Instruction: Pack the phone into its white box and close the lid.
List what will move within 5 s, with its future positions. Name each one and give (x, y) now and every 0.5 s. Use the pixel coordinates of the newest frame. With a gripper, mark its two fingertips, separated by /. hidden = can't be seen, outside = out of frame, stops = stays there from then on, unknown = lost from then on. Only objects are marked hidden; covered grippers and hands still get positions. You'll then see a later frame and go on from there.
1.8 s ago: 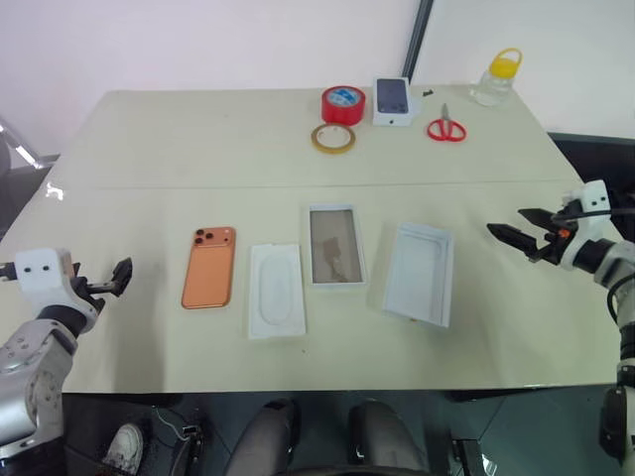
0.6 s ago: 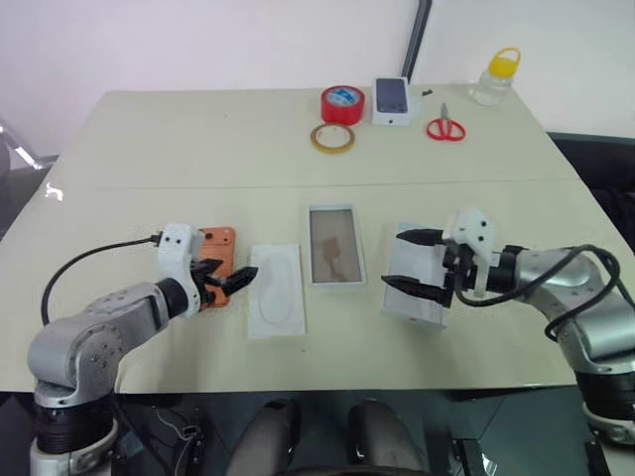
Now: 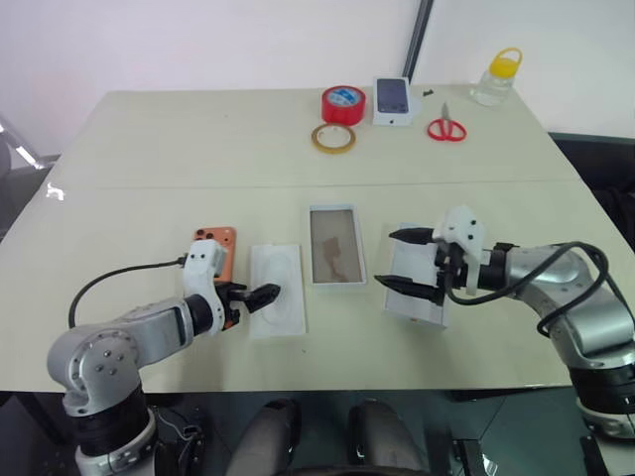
white insert tray: (277, 291) (288, 291) (262, 254) (258, 243) (254, 233) (260, 231) (284, 253) (292, 262) stops
white box base: (335, 246) (345, 247) (349, 252) (328, 256) (307, 260) (294, 262) stops
left gripper: (280, 287)/(248, 289) (272, 289)/(267, 296) (244, 252)/(239, 260) (240, 242)/(236, 250) (236, 233)/(232, 240) (243, 232)/(239, 239) (268, 250)/(264, 257) (261, 250)/(257, 258) (233, 268)/(218, 267) (230, 305)/(206, 290) (230, 292)/(205, 278)
right gripper: (374, 277)/(388, 235) (361, 297)/(371, 251) (341, 299)/(346, 253) (322, 301)/(325, 257) (302, 302)/(304, 262) (303, 296)/(305, 258) (320, 281)/(324, 244) (315, 260)/(319, 239) (293, 248)/(295, 243) (277, 247)/(279, 242) (273, 237)/(275, 232)

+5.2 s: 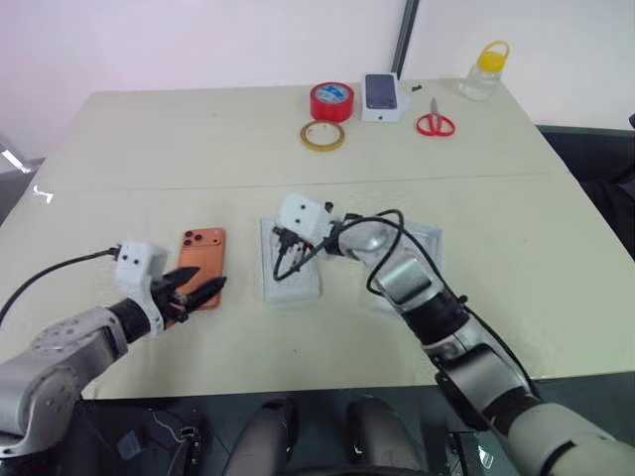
orange phone: (201, 268) (205, 268) (210, 269) (219, 268) (218, 263) (215, 265) (222, 265) (225, 252) (278, 242) (296, 250) (297, 251)
left gripper: (226, 278)/(200, 268) (218, 268)/(191, 269) (221, 266)/(196, 275) (229, 265)/(207, 276) (231, 264)/(216, 272) (227, 260)/(220, 268) (222, 264)/(218, 270) (224, 257)/(220, 263) (276, 249)/(271, 255) (296, 253)/(290, 259) (290, 249)/(284, 256)
right gripper: (273, 232)/(275, 228) (255, 256)/(256, 252) (238, 274)/(238, 269) (238, 280)/(238, 274) (238, 280)/(238, 274) (236, 280)/(236, 274) (243, 276)/(243, 270) (267, 265)/(268, 260) (307, 247)/(309, 243) (320, 242)/(322, 238) (323, 242)/(325, 238)

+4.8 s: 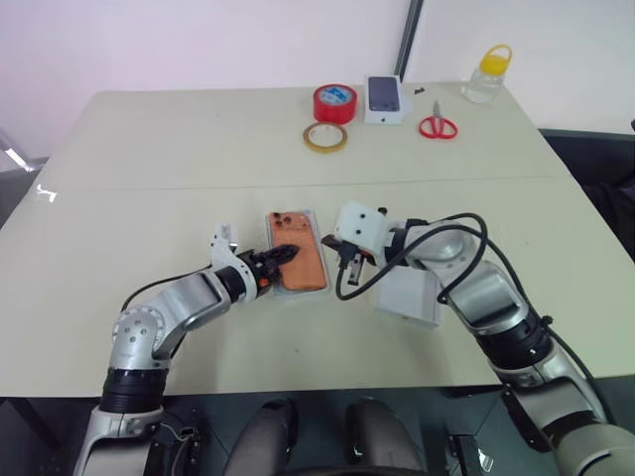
orange phone: (298, 251) (297, 251) (296, 252) (301, 254) (329, 262) (356, 271) (366, 275) stops
white box base: (297, 255) (297, 255) (297, 255) (302, 257) (330, 265) (358, 274) (367, 278) stops
white box lid with orange phone picture: (411, 272) (411, 272) (411, 272) (413, 272) (425, 276) (438, 279) (443, 281) (443, 281) (443, 281) (446, 275) (422, 212)
left gripper: (300, 248)/(293, 256) (276, 250)/(271, 257) (253, 252)/(249, 257) (260, 257)/(257, 260) (292, 265)/(289, 269) (325, 274)/(322, 277) (337, 278)/(334, 281) (310, 264)/(308, 267) (297, 269)/(295, 272) (307, 283)/(304, 286) (290, 251)/(287, 255)
right gripper: (321, 242)/(323, 238) (326, 242)/(328, 238) (330, 243)/(332, 239) (331, 249)/(333, 245) (352, 257)/(354, 253) (373, 266)/(375, 262) (384, 267)/(386, 263) (397, 262)/(412, 245) (397, 264)/(411, 258) (400, 264)/(405, 269) (390, 204)/(395, 209)

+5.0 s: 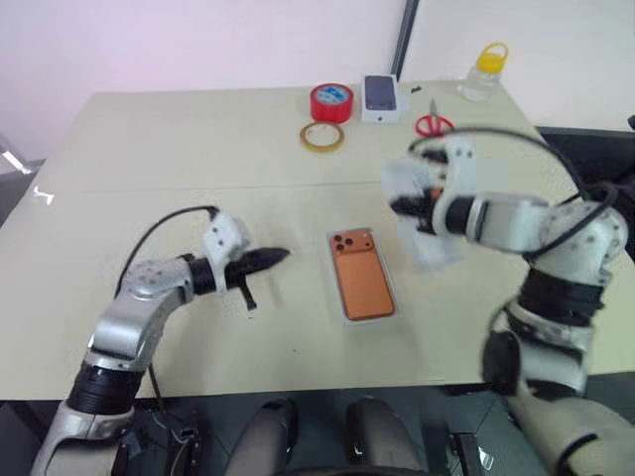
white box lid with orange phone picture: (422, 212) (300, 247) (303, 268) (349, 285) (345, 286) (346, 286) (348, 282) (354, 274) (363, 271) (369, 274) (371, 275)
left gripper: (290, 251)/(287, 255) (256, 213)/(254, 217) (286, 252)/(284, 257) (328, 275)/(326, 278) (302, 258)/(299, 261) (303, 293)/(301, 296) (311, 293)/(309, 296) (322, 281)/(320, 284) (331, 275)/(328, 278) (336, 274)/(333, 277) (339, 266)/(336, 270)
right gripper: (390, 204)/(395, 209) (286, 217)/(295, 224) (290, 244)/(299, 250) (352, 233)/(358, 239) (398, 239)/(402, 242) (383, 256)/(386, 254) (377, 268)/(379, 264) (382, 266)/(384, 262) (392, 265)/(394, 261) (398, 272)/(400, 268) (400, 283)/(402, 279)

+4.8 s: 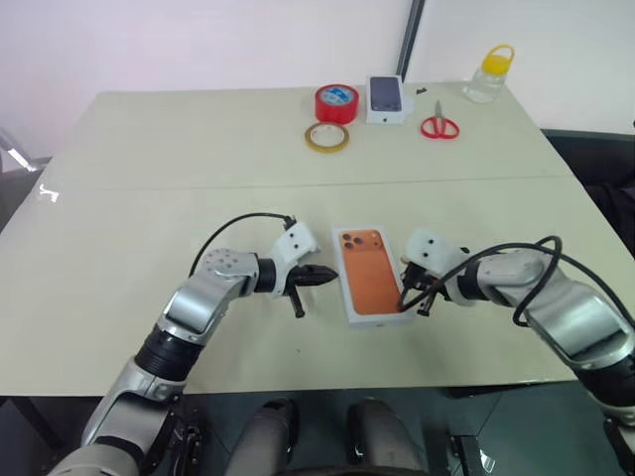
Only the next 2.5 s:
left gripper: (338, 274)/(335, 277) (339, 256)/(336, 259) (342, 245)/(339, 248) (310, 236)/(307, 240) (234, 220)/(232, 225) (206, 239)/(204, 244)
right gripper: (401, 278)/(403, 274) (398, 292)/(400, 288) (395, 306)/(397, 302) (408, 276)/(411, 273) (434, 216)/(437, 213) (436, 210)/(439, 207)

